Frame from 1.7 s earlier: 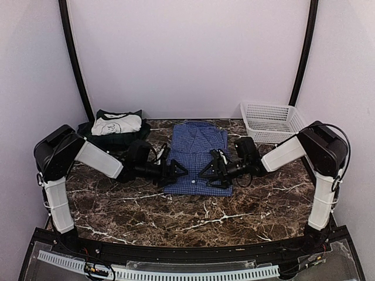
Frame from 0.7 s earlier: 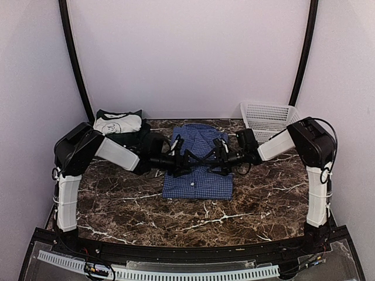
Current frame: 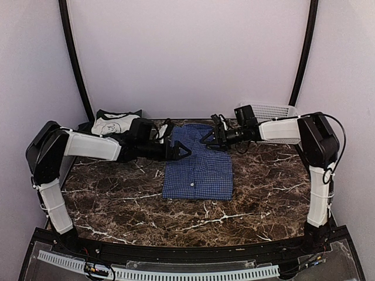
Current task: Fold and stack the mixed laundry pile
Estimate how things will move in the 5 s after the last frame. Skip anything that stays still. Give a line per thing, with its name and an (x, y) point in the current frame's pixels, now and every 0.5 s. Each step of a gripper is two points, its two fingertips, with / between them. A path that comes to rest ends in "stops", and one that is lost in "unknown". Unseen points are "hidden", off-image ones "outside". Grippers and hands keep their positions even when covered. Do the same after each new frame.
blue checked shirt: (198, 162) (198, 162) (198, 162) (198, 162) (198, 163) (197, 178) (195, 195) (194, 194) (194, 191) (192, 205) (193, 215)
robot's left gripper: (177, 156)/(191, 154) (177, 174)/(186, 195) (186, 191)/(188, 206) (195, 193)/(195, 204) (195, 193)/(195, 194) (190, 225)/(190, 226) (187, 223)/(187, 225) (190, 190)/(190, 191) (195, 173)/(195, 175) (191, 197)/(191, 198) (190, 206)/(190, 208)
robot's right gripper: (200, 143)/(205, 148) (194, 159)/(198, 159) (193, 151)/(197, 151) (192, 160)/(196, 160) (192, 161)/(196, 161) (188, 175)/(193, 173) (194, 155)/(199, 154) (194, 166)/(197, 165) (192, 170)/(195, 169) (189, 185)/(192, 184) (190, 159)/(194, 157)

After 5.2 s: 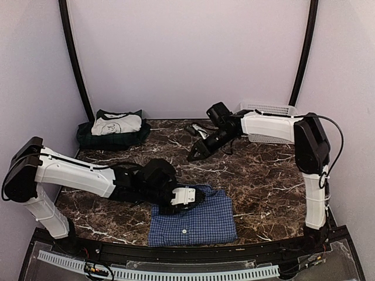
blue checked shirt: (193, 218) (192, 213) (191, 208) (191, 206) (191, 205) (191, 205) (191, 205) (191, 203) (192, 197) (194, 191) (194, 190)
robot's left gripper: (189, 204)/(189, 205) (186, 196)/(186, 197) (186, 182)/(186, 183) (190, 181)/(189, 184) (175, 146)/(183, 162) (154, 166)/(167, 172) (154, 180)/(165, 181) (158, 182)/(164, 182) (161, 172)/(162, 172) (155, 165)/(169, 163) (156, 145)/(169, 141)
robot's right gripper: (188, 161)/(191, 160) (187, 186)/(187, 186) (187, 186)/(187, 185) (189, 172)/(191, 172) (209, 133)/(217, 132) (212, 178)/(221, 175) (214, 181)/(220, 179) (219, 180)/(220, 180) (222, 173)/(222, 173) (217, 163)/(230, 161) (215, 145)/(226, 147)

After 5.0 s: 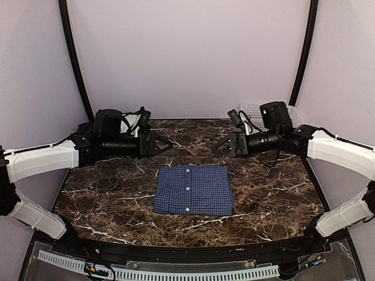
robot's left gripper: (160, 150)/(173, 146) (181, 205)/(192, 200) (179, 209)/(187, 201) (177, 183)/(186, 176) (183, 170)/(193, 162) (175, 152)/(191, 156) (214, 194)/(218, 211) (230, 210)/(230, 219) (228, 211)/(228, 215) (232, 204)/(232, 205) (235, 200)/(235, 201)
robot's right gripper: (212, 151)/(223, 152) (197, 192)/(207, 198) (200, 198)/(208, 207) (204, 170)/(211, 178) (206, 162)/(214, 172) (219, 145)/(227, 152) (233, 174)/(242, 183) (238, 181)/(247, 193) (239, 183)/(247, 195) (238, 183)/(244, 196) (228, 183)/(235, 199)

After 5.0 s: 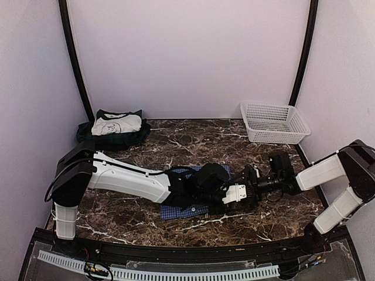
blue checked shirt: (197, 191) (197, 191) (204, 187) (224, 177) (251, 166) (276, 155) (233, 173) (209, 186) (207, 181) stops
robot's left gripper: (235, 200)/(235, 201) (235, 202)/(235, 202) (233, 199)/(234, 205) (208, 164)/(221, 187) (177, 152)/(196, 165) (161, 145)/(181, 153) (118, 145)/(138, 139) (109, 151)/(127, 141) (133, 158)/(147, 151) (169, 167)/(180, 162) (169, 172)/(170, 172)
robot's right gripper: (228, 183)/(235, 199) (220, 182)/(225, 194) (219, 187)/(219, 187) (246, 160)/(247, 160) (265, 119)/(266, 119) (275, 137)/(276, 136) (209, 175)/(210, 175) (177, 200)/(189, 182) (198, 146)/(219, 137) (229, 163)/(246, 162) (230, 172)/(241, 173)

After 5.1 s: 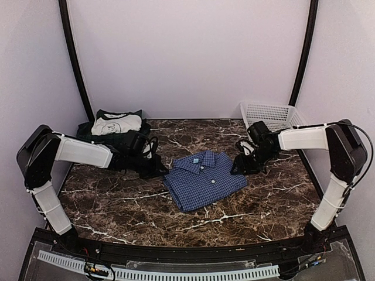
blue checked shirt: (204, 180) (202, 180) (200, 180) (200, 180) (200, 180) (201, 180) (200, 179) (195, 172) (190, 164) (175, 145) (156, 120)
robot's left gripper: (167, 172)/(168, 172) (167, 174)/(167, 174) (142, 158)/(158, 150) (127, 162)/(143, 151) (126, 170)/(141, 158) (131, 178)/(145, 166) (147, 180)/(159, 166) (160, 185)/(169, 173) (172, 169)/(172, 168) (161, 125)/(162, 125) (146, 102)/(147, 102)
robot's right gripper: (231, 173)/(241, 173) (233, 184)/(235, 184) (227, 162)/(242, 161) (180, 191)/(190, 181) (163, 208)/(169, 197) (171, 203)/(171, 203) (168, 183)/(168, 183) (165, 184)/(165, 183) (161, 187)/(166, 180) (178, 175)/(196, 158) (183, 181)/(201, 165)

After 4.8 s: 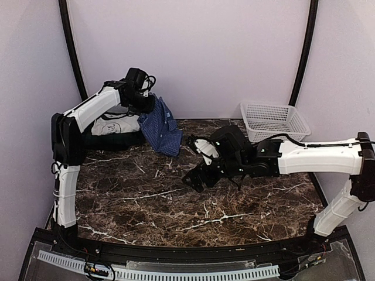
blue checked shirt: (160, 126) (151, 111) (136, 107) (118, 106) (112, 118) (111, 119) (109, 121) stops
robot's left gripper: (152, 110)/(153, 110) (142, 93)/(143, 93) (128, 89)/(128, 90) (100, 98)/(100, 98) (90, 121)/(96, 120) (84, 106)/(98, 105) (130, 106)/(145, 110) (137, 117)/(139, 118) (131, 128)/(131, 128) (120, 119)/(135, 129) (111, 98)/(131, 99)
robot's right gripper: (183, 181)/(201, 165) (183, 181)/(201, 165) (182, 178)/(200, 163) (176, 178)/(194, 162) (173, 180)/(190, 163) (172, 180)/(190, 164) (175, 183)/(192, 167) (175, 183)/(192, 167) (174, 183)/(191, 167) (174, 183)/(191, 167) (208, 136)/(227, 129)

